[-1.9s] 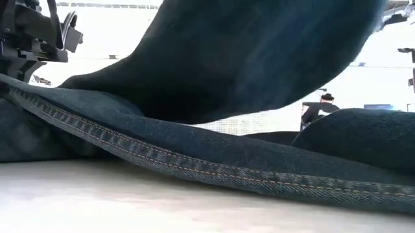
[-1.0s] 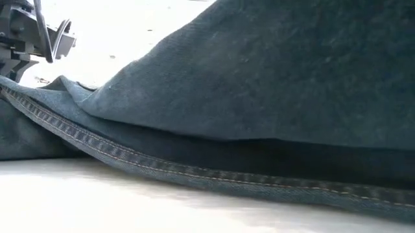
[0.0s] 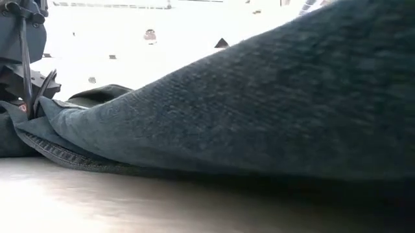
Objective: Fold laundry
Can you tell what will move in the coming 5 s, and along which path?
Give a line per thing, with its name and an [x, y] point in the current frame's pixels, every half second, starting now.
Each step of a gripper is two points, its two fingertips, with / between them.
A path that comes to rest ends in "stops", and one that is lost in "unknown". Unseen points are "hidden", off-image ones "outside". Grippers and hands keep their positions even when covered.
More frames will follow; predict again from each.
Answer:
dark blue jeans: [227, 120] [217, 146] [217, 146] [217, 146] [217, 149] [217, 143] [191, 132] [174, 122] [176, 119] [191, 116] [189, 114]
robot's left gripper: outside [21, 87]/[5, 90] [167, 8]/outside [396, 39]/[411, 26] outside outside outside outside outside outside outside

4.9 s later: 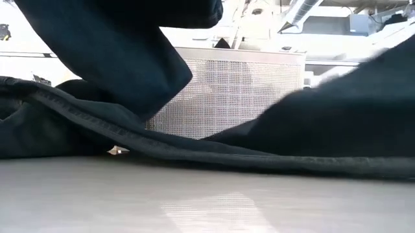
dark blue jeans: [191, 113] [178, 116] [173, 118] [172, 120] [172, 122] [171, 122] [169, 120] [169, 120] [167, 120] [165, 121] [187, 118]
robot's right gripper: outside outside [404, 97]/[405, 95] [297, 132]/[297, 132] [168, 146]/[170, 146] [352, 135]/[351, 135] [372, 142]/[372, 141] outside/[267, 1] outside/[198, 26] outside outside

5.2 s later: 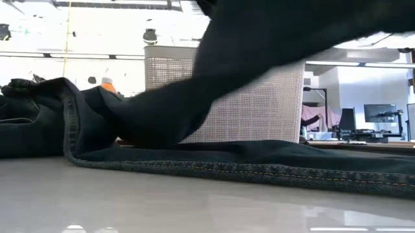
dark blue jeans: [198, 116] [211, 133] [211, 136] [211, 136] [211, 137] [211, 141] [211, 144] [211, 144] [211, 145] [214, 142] [211, 133]
robot's left gripper: outside [360, 31]/[360, 31] [354, 69]/[360, 69] [238, 87]/[233, 85] [153, 115]/[142, 113] [89, 150]/[84, 151] [84, 150]/[84, 150] [83, 151]/[83, 151] [88, 150]/[88, 150] [115, 130]/[115, 130] [125, 113]/[125, 113]

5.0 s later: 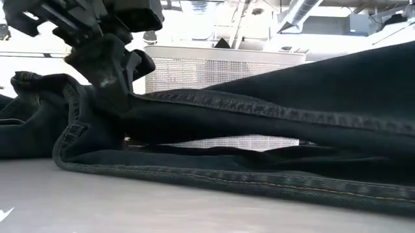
dark blue jeans: [211, 133] [208, 138] [207, 138] [207, 137] [207, 137] [208, 133] [210, 133] [207, 153] [207, 148] [207, 137] [207, 131]
robot's left gripper: [125, 113]/[125, 113] [119, 104]/[119, 104] [130, 94]/[130, 94] [131, 93]/[131, 93] [133, 93]/[133, 93] [149, 81]/[149, 81] [134, 119]/[134, 119] [97, 135]/[82, 129] [213, 69]/[205, 60] [192, 184]/[191, 189] [183, 183]/[183, 189]

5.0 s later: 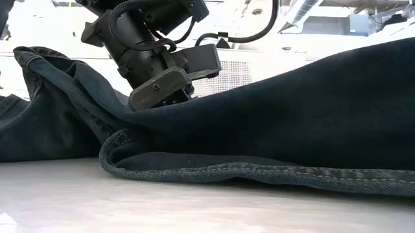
dark blue jeans: [207, 131] [207, 133] [195, 148] [191, 149] [191, 148] [191, 149] [191, 150] [193, 154] [195, 159] stops
robot's left gripper: [183, 183]/[183, 189] [177, 183]/[176, 189] [171, 178]/[170, 185] [162, 173]/[159, 180] [118, 130]/[115, 136] [94, 133]/[92, 140] [146, 100]/[144, 103] [109, 197]/[98, 203] [82, 185]/[63, 189] [170, 97]/[163, 92] [220, 145]/[220, 145]
robot's right gripper: outside outside outside outside outside outside [396, 157]/[395, 156] [401, 182]/[401, 181] [398, 148]/[399, 147] outside/[414, 107] outside

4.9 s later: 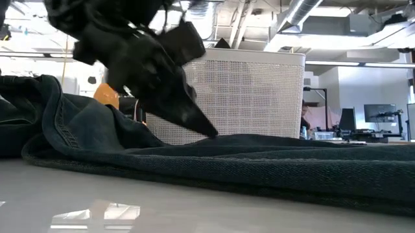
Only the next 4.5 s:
robot's left gripper: [215, 135]/[214, 134] [212, 144]/[215, 147] [221, 86]/[222, 86] [219, 152]/[219, 152] [204, 159]/[204, 159] [202, 161]/[202, 161] [201, 162]/[201, 162] [201, 157]/[201, 157] [209, 139]/[209, 139] [214, 136]/[214, 136]

